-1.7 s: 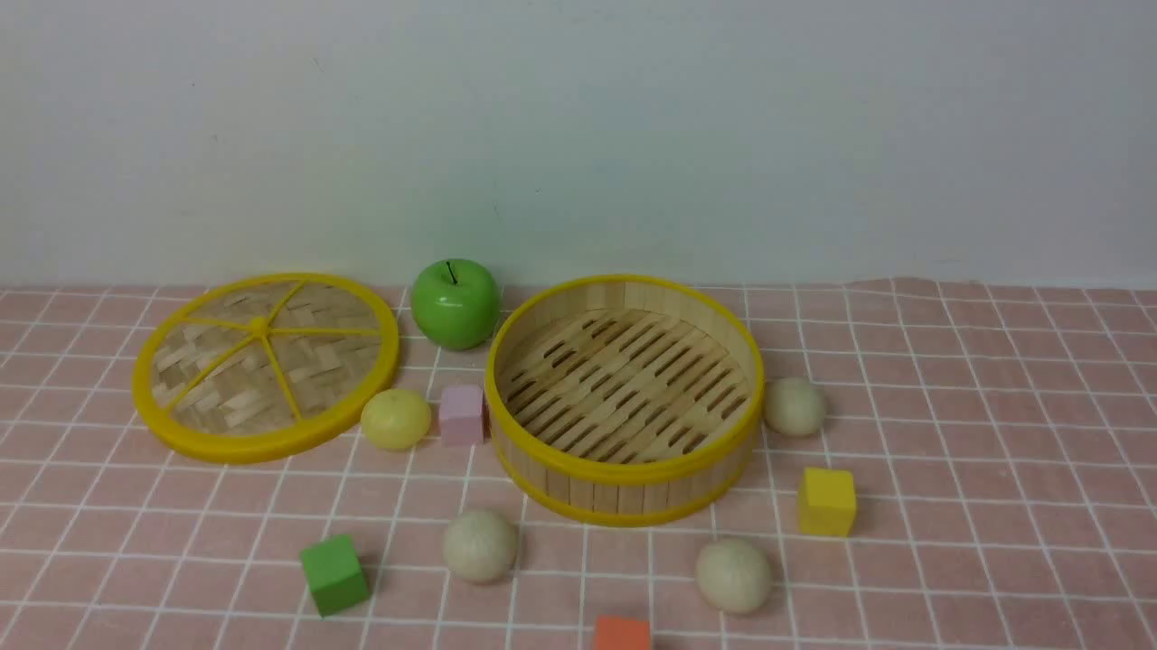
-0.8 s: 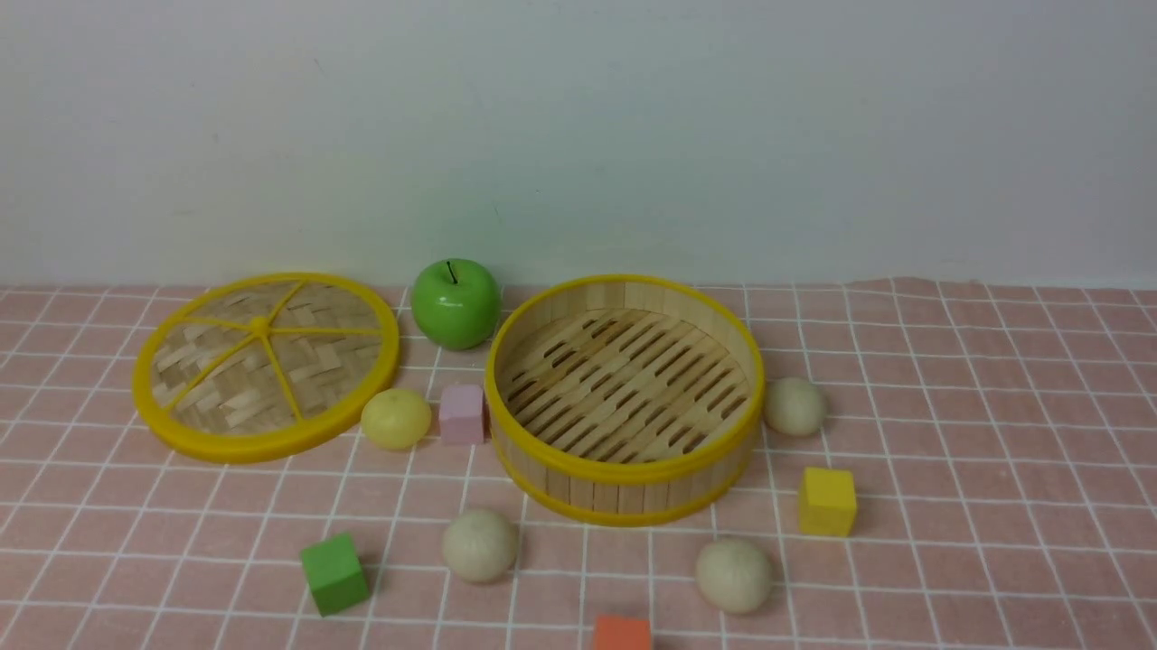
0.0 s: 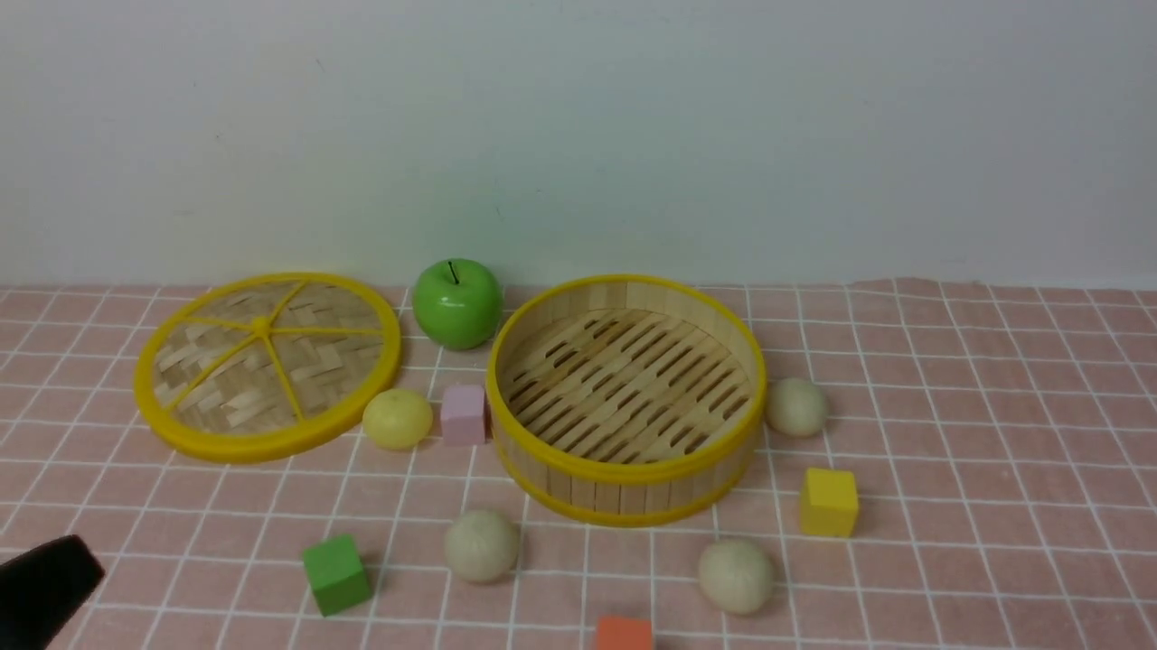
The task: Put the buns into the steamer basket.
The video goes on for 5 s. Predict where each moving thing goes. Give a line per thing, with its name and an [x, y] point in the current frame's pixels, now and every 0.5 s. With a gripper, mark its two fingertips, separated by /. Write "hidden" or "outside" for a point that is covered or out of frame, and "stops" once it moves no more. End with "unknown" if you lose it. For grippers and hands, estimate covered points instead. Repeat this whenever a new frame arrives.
yellow bun: [396, 419] [396, 419] [396, 419] [394, 420] [391, 420] [473, 379] [561, 363] [550, 387] [558, 393] stops
robot's left gripper: [63, 568]/[74, 562] [296, 465]/[296, 465] [383, 411]/[383, 411] [392, 396]/[424, 401] [401, 410]/[409, 412] [399, 317]/[399, 317] [583, 339]/[583, 339] [543, 381]/[555, 386] [467, 260]/[535, 272] [448, 539]/[451, 540] [477, 518]/[514, 530]

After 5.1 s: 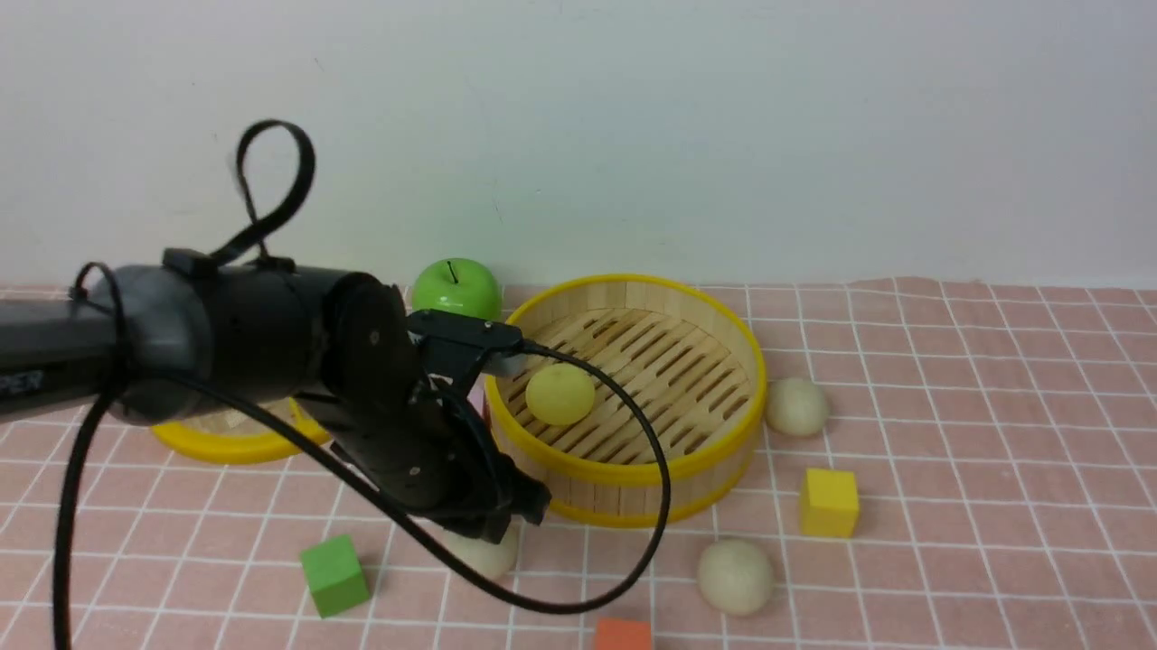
white bun: [481, 545] [481, 545] [611, 412] [622, 426] [631, 437] stops
robot's left gripper: [476, 523]/[513, 535] [488, 538]/[490, 539] [622, 391]/[623, 392] [636, 438]/[643, 443] [628, 321]/[690, 345] [366, 302]/[366, 302] [203, 595]/[203, 595] outside stops
robot's right gripper: outside outside outside outside outside outside outside outside outside [1155, 616]/outside [757, 574]/[763, 571]

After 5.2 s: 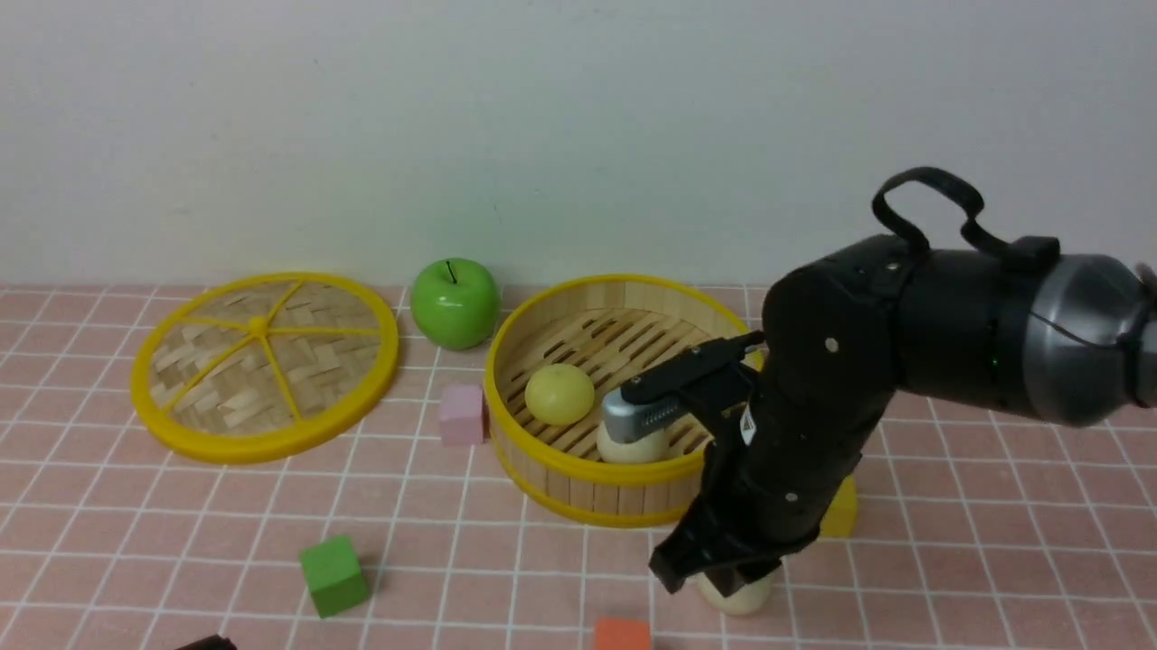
white bun: [734, 576] [734, 576] [734, 576] [743, 583] [702, 412] [690, 395] [682, 395] stops
white bun: hidden hidden hidden hidden [795, 406] [795, 406] [795, 406] [795, 406] [794, 404] [803, 395] [694, 333]
robot's right gripper: [714, 588]/[726, 580] [716, 573]/[753, 553] [709, 577]/[740, 561] [737, 582]/[740, 580] [697, 367]/[699, 365] [691, 391]/[697, 389] [688, 332]/[744, 309] [792, 401]/[827, 393] [772, 391]/[804, 385] [790, 394]/[793, 393] [708, 296]/[710, 295]

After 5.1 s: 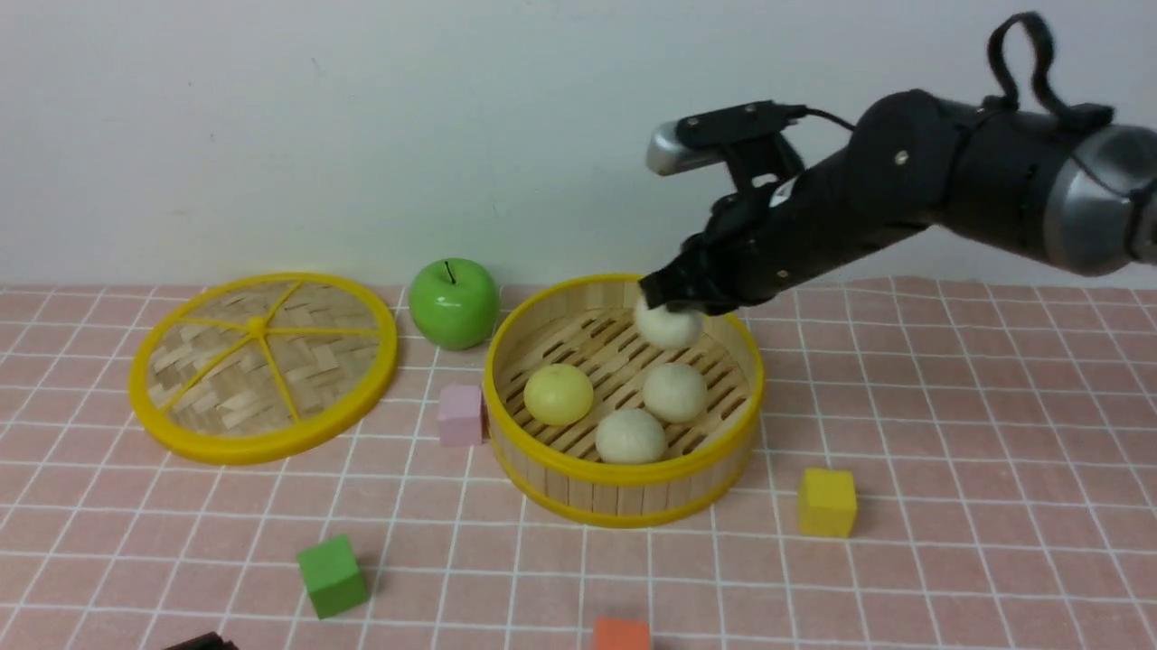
white bun: [669, 320] [600, 352] [604, 361] stops
robot's left gripper: outside outside outside outside outside outside outside outside [208, 639]/outside outside outside
robot's right gripper: [672, 298]/[675, 297] [590, 346]/[617, 335] [697, 309]/[736, 290] [1077, 428]/[1098, 423] outside outside outside stops

